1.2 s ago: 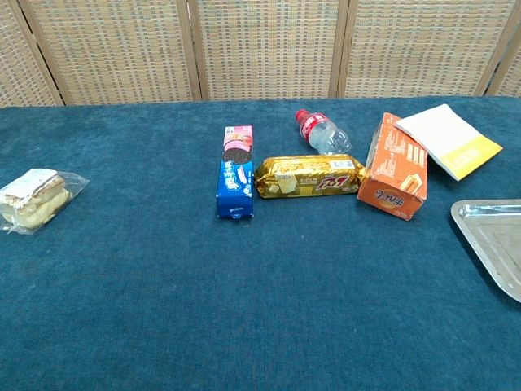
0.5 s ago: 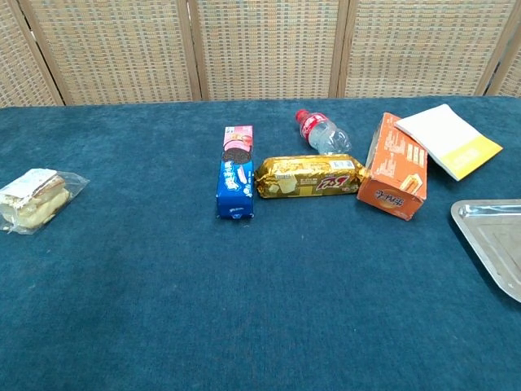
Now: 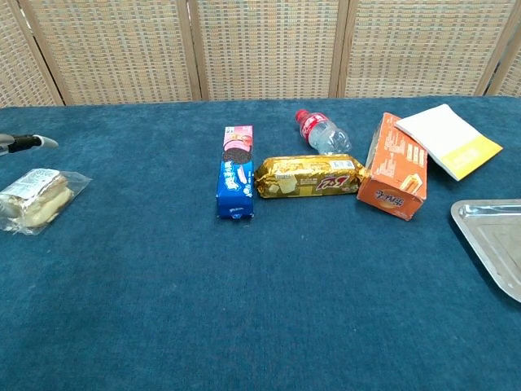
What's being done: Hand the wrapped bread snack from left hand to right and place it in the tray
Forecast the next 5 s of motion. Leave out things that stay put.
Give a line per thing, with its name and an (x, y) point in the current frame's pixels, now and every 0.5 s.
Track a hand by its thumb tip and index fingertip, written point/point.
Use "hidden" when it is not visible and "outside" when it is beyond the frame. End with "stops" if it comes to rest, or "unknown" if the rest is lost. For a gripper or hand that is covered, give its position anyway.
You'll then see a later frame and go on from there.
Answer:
bread snack in clear wrapper: (37, 200) (62, 181) (156, 190) (251, 242) (261, 256) (262, 259) (262, 259) (271, 249) (349, 226) (509, 205) (519, 235)
left robot hand: (0, 209)/(56, 145) (42, 198)/(74, 148) (128, 207)/(177, 149) (209, 239)/(274, 160) (82, 172)/(130, 83) outside outside outside outside outside outside
right robot hand: outside outside outside outside outside outside (340, 296)/(238, 222) (297, 273)/(223, 217) (363, 243)/(314, 201) (519, 222)/(482, 181) (519, 246)/(496, 195)

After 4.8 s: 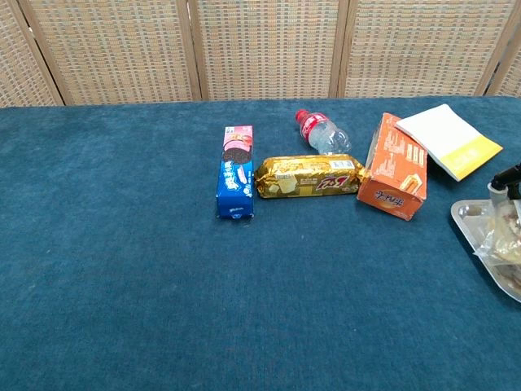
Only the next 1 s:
right robot hand: (519, 247)/(499, 208) (519, 244)/(491, 176) outside

